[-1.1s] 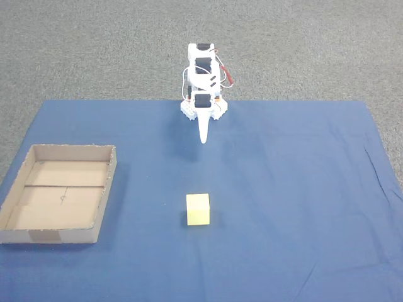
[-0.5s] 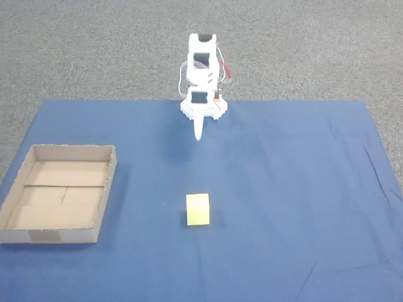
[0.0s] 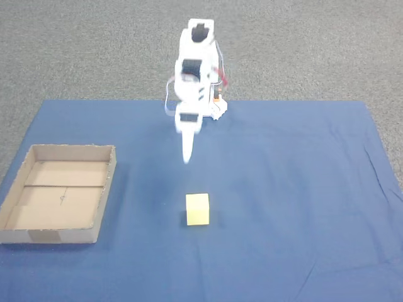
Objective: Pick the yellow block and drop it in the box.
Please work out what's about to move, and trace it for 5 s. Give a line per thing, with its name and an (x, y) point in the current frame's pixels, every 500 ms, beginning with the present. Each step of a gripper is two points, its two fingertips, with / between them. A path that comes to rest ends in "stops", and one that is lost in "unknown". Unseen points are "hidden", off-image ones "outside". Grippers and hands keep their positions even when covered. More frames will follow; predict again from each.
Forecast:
yellow block: (198, 209) (198, 209) (198, 209) (199, 206) (139, 96) (52, 163) (40, 190) stops
white robot gripper: (186, 162)/(187, 160) (201, 206)/(200, 197) (188, 215)/(190, 204) (199, 213)/(199, 204) (135, 99)/(144, 98) (43, 164)/(59, 160) (75, 155)/(85, 154) (200, 97)/(202, 96) (204, 143)/(205, 141) (203, 143)/(204, 140) (198, 143)/(198, 140)

